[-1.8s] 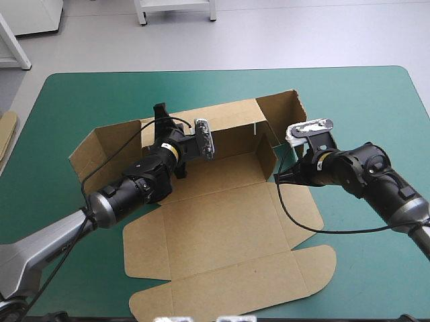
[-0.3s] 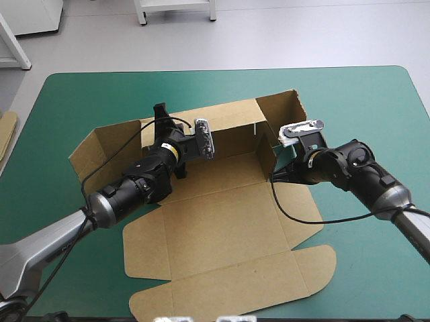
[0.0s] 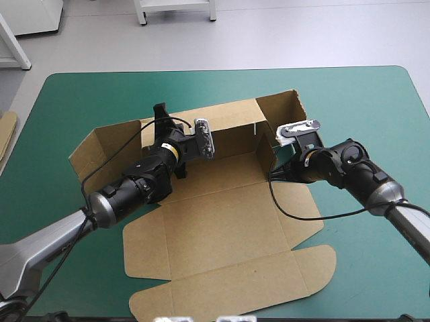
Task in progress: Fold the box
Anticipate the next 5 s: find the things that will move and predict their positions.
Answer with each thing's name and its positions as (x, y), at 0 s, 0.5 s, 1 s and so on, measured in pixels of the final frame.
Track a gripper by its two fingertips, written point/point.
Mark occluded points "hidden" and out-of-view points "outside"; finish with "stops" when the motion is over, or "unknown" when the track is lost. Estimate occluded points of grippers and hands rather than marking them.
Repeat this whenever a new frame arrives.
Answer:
right gripper: (277, 164)/(279, 161) (277, 156)/(279, 153) (287, 111)/(290, 108) (280, 85)/(284, 83) (276, 88)/(280, 86) (276, 98)/(280, 96) (276, 117)/(279, 114) (271, 142)/(272, 138) (268, 147)/(269, 143) (263, 149)/(263, 145) (253, 154)/(253, 150)

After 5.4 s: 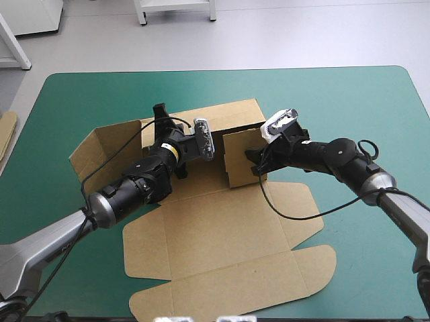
brown cardboard box: (209, 207) (207, 207) (205, 207) (204, 210) (204, 212) (203, 213) (204, 214) (214, 216) (232, 219) (236, 217) (239, 216)
left gripper: (187, 137)/(189, 144) (185, 137)/(187, 144) (183, 137)/(186, 144) (179, 135)/(189, 152) (176, 134)/(192, 161) (176, 144)/(197, 180) (141, 132)/(161, 153) (99, 116)/(111, 123) (70, 113)/(71, 118) stops
right gripper: (245, 154)/(245, 150) (245, 157)/(249, 144) (245, 159)/(253, 139) (243, 159)/(251, 143) (242, 160)/(250, 147) (242, 160)/(249, 149) (242, 159)/(249, 151) (257, 154)/(263, 148) (283, 145)/(289, 142) (280, 136)/(293, 131) (277, 130)/(296, 122)

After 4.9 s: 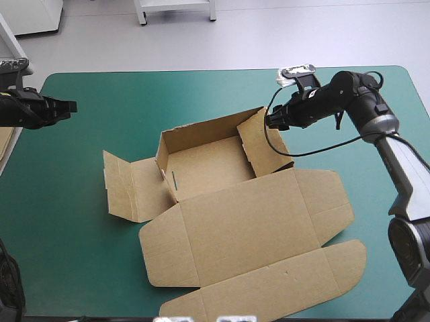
brown cardboard box: (239, 216) (239, 216) (239, 216) (239, 216) (240, 216) (262, 183) (252, 143) (245, 137) (254, 148) (250, 163) (250, 170)
left gripper: (71, 111)/(71, 116) (71, 111)/(71, 116) (71, 111)/(71, 116) (71, 111)/(71, 116) (72, 112)/(72, 117) (79, 114)/(79, 119) (118, 105)/(118, 110) (153, 98)/(153, 103) (169, 93)/(169, 97) (177, 91)/(177, 96) (180, 93)/(180, 98)
right gripper: (277, 129)/(296, 121) (275, 136)/(295, 128) (274, 144)/(294, 134) (272, 151)/(292, 141) (277, 149)/(285, 145) (309, 120)/(316, 117) (330, 89)/(336, 86) (328, 84)/(333, 81) (318, 92)/(324, 89) (301, 102)/(307, 99) (296, 106)/(302, 104)

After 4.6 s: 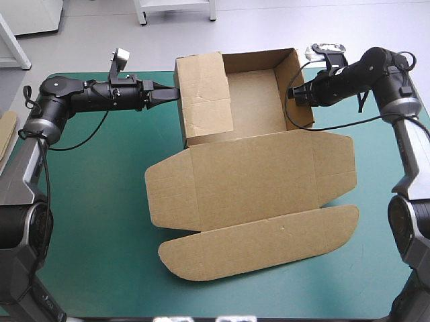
brown cardboard box: (249, 167) (250, 172) (250, 171) (249, 170) (246, 170) (242, 169) (237, 172) (230, 179) (224, 186) (221, 191) (222, 194)
left gripper: (179, 91)/(179, 96) (180, 94)/(180, 99) (184, 92)/(184, 97) (187, 90)/(187, 95) (184, 98)/(186, 103) (180, 107)/(185, 111) (175, 112)/(181, 116) (169, 116)/(176, 119) (164, 120)/(171, 122) (163, 127)/(171, 128) (165, 133)/(176, 136)
right gripper: (298, 104)/(304, 102) (295, 107)/(301, 105) (294, 107)/(300, 105) (293, 108)/(299, 106) (289, 107)/(296, 105) (286, 107)/(292, 105) (282, 112)/(288, 110) (277, 120)/(284, 119) (273, 129)/(279, 127) (269, 135)/(276, 133) (266, 139)/(276, 137)

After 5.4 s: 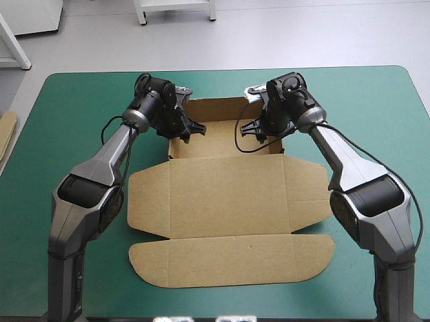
brown cardboard box: (230, 195) (239, 188) (241, 187) (239, 181) (237, 174) stops
left gripper: (164, 135)/(187, 142) (164, 129)/(191, 135) (165, 126)/(194, 132) (162, 116)/(190, 123) (159, 104)/(184, 111) (152, 107)/(175, 117) (130, 146)/(155, 157) (115, 174)/(143, 182) (113, 177)/(141, 185) stops
right gripper: (261, 142)/(286, 136) (258, 128)/(286, 122) (261, 122)/(289, 116) (263, 117)/(290, 111) (263, 111)/(290, 105) (274, 100)/(300, 94) (280, 104)/(306, 96) (282, 110)/(304, 99) (279, 113)/(299, 103) (271, 121)/(293, 113) (266, 128)/(288, 122)

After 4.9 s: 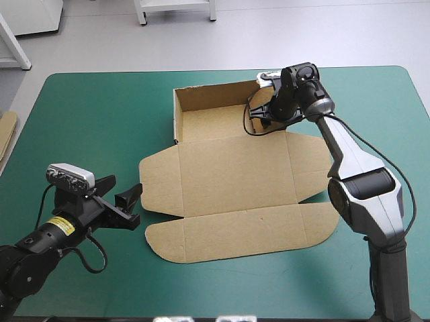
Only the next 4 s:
brown cardboard box: (237, 174) (235, 174) (259, 165) (301, 149) (339, 141) (361, 144) (367, 151) (370, 155) (370, 155)
right gripper: (265, 127)/(288, 121) (272, 128)/(284, 125) (305, 124)/(311, 123) (353, 117)/(359, 117) (398, 115)/(404, 116) (424, 118)/(429, 120) outside outside outside

